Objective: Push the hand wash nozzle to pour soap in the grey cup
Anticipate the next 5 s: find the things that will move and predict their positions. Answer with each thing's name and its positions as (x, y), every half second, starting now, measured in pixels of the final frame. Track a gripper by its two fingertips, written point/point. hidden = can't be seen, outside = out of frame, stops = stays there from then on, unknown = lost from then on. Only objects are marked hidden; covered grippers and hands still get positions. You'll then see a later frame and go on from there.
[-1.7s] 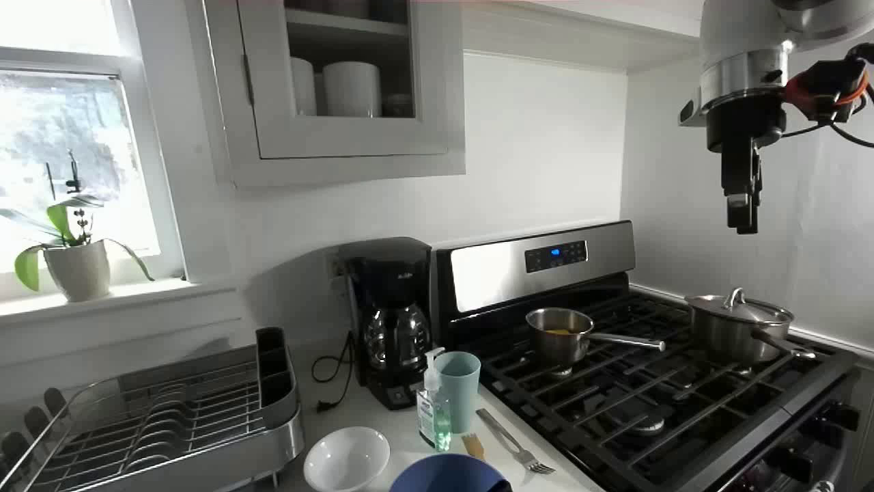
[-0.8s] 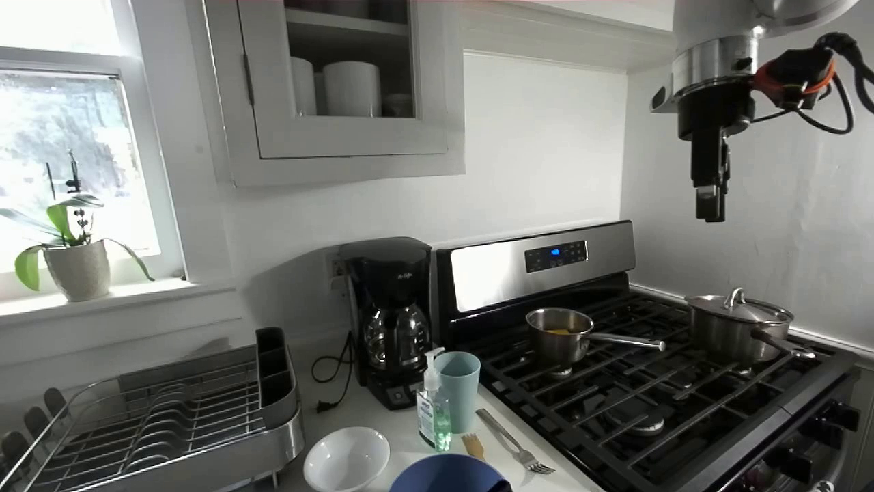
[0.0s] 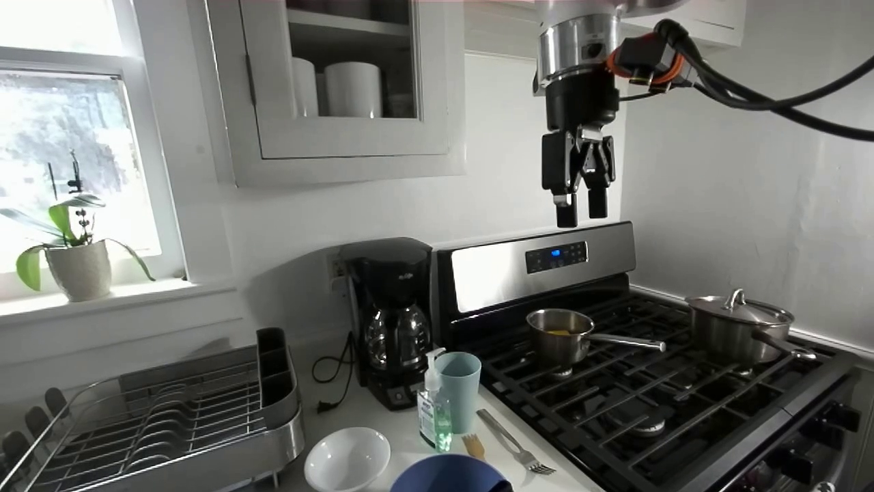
gripper: (597, 216)/(568, 225) (584, 217)/(553, 225) (507, 265)/(469, 271) (486, 305)/(470, 309) (462, 318)/(462, 319) (458, 318)/(457, 318) (459, 326)/(459, 326) (441, 335)/(440, 336) (432, 342)/(431, 342) stops

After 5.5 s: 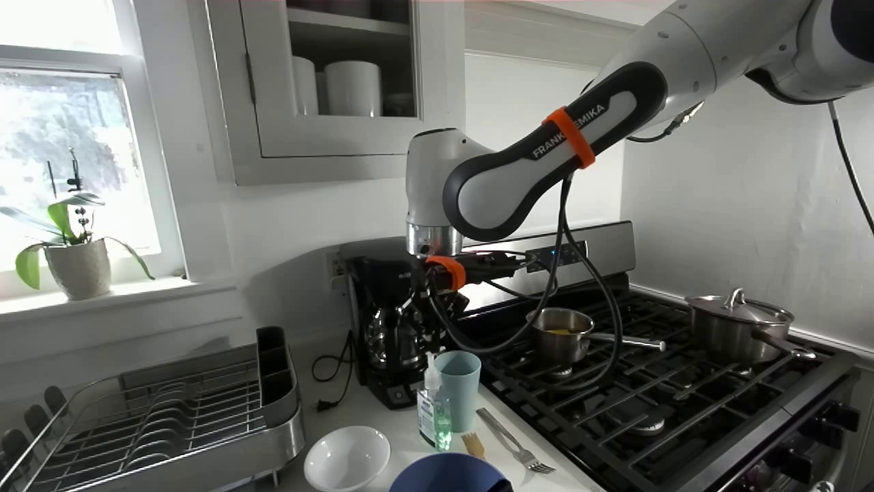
gripper: (434, 349)/(433, 349) (434, 350)/(434, 350) (429, 350)/(429, 350) (435, 354)/(434, 354) (438, 356)/(438, 356) (437, 359)/(436, 359) (436, 360)/(435, 360) (438, 359)/(438, 359) (440, 354)/(440, 354) (441, 346)/(440, 347) (439, 321)/(438, 321)

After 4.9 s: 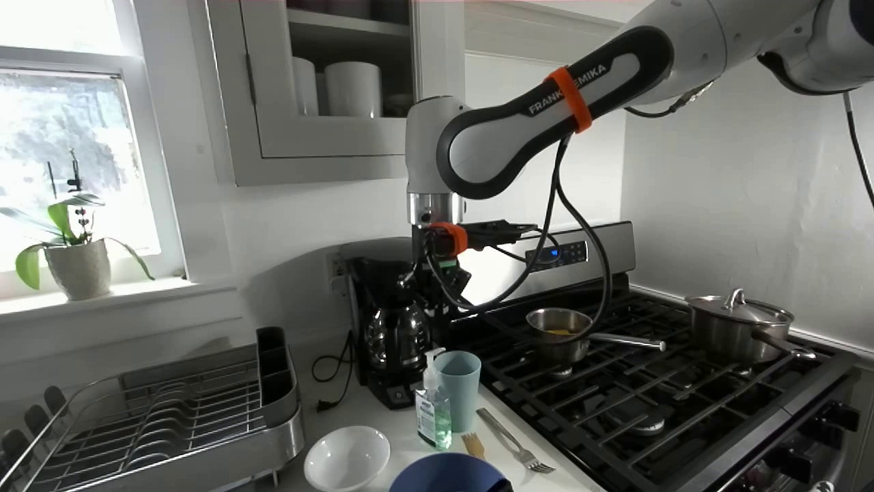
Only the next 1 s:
gripper: (437, 326)/(437, 326) (453, 319)/(453, 319) (485, 297)/(473, 302)

